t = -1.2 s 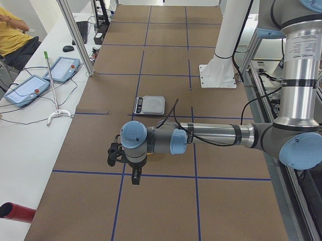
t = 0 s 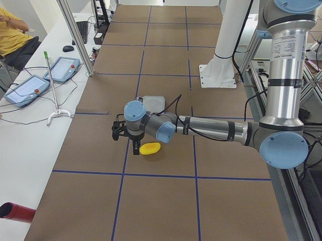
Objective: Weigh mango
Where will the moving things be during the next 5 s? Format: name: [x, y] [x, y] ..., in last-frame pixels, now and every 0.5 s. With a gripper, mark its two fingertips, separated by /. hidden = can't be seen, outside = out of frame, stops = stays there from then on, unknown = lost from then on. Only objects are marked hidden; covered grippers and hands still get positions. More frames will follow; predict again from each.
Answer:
yellow mango: [150, 148] [150, 148] [150, 148] [150, 145] [149, 142] [147, 125] [144, 105] [144, 100] stops
black robot gripper: [136, 155]/[137, 146] [142, 156]/[142, 147] [147, 158]/[147, 148] [148, 153]/[148, 145] [150, 149]/[149, 141] [148, 131]/[147, 124] [146, 110]/[145, 104] [145, 104]/[144, 97] [146, 104]/[145, 97] [138, 128]/[139, 121] [130, 152]/[132, 145]

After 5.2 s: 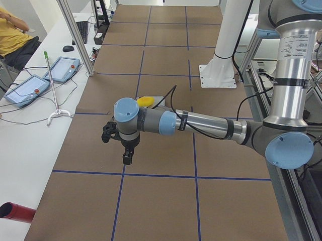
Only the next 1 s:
black robot gripper: [127, 164]/[129, 156] [135, 167]/[137, 159] [140, 169]/[142, 160]

